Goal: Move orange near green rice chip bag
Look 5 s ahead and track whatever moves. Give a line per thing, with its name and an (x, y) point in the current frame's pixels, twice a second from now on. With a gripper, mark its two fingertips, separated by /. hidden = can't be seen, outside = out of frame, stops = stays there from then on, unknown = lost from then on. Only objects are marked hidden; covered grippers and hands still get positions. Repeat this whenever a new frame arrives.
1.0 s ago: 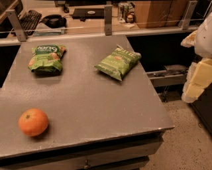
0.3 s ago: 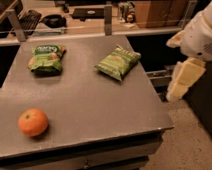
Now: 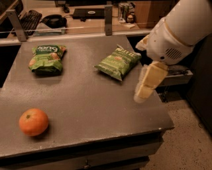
orange: (33, 122) (33, 122) (33, 122) (33, 122) (33, 122) (44, 104) (54, 86) (61, 68) (64, 50) (63, 53) (63, 56)
robot gripper: (138, 100)/(137, 47) (88, 112)/(90, 56) (61, 123)/(63, 70) (45, 134)/(48, 86) (28, 145)/(33, 102) (38, 122)/(42, 89) (49, 100)/(52, 75) (56, 78)/(58, 60) (57, 59)/(59, 44) (57, 61)/(59, 47) (57, 64)/(59, 49)

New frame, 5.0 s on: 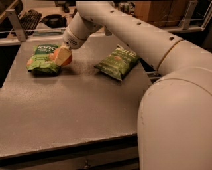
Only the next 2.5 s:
orange: (63, 56) (62, 58) (62, 58) (62, 62) stops
robot gripper: (57, 64)/(59, 49) (57, 66)/(58, 51) (56, 66)/(58, 52) (55, 71)/(59, 47) (65, 72)/(71, 43) (81, 71)/(88, 40)

